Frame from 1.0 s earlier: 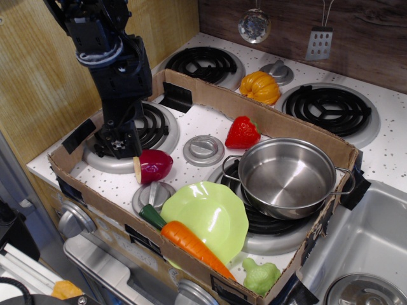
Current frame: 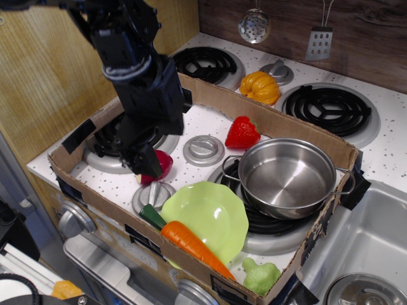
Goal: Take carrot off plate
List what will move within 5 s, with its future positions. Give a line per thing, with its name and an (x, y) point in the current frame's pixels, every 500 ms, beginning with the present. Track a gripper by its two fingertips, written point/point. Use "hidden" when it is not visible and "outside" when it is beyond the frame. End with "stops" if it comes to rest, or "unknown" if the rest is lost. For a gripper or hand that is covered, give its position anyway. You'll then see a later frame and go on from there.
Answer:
orange toy carrot: (189, 243) (189, 243) (189, 243) (189, 244) (193, 230) (187, 229) (181, 224) (176, 192) (151, 135) (144, 105) (144, 104)
black robot gripper: (151, 177)/(162, 156) (165, 204)/(176, 182) (178, 230)/(190, 208) (178, 241)/(190, 220) (177, 249)/(189, 226) (181, 253)/(191, 229) (181, 248)/(188, 226) (177, 215)/(184, 194) (151, 157)/(158, 137) (144, 125)/(152, 108) (148, 125)/(155, 107)

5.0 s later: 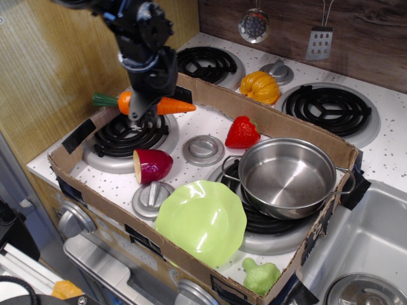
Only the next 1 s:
orange toy carrot: (144, 104) (149, 107) (154, 109)

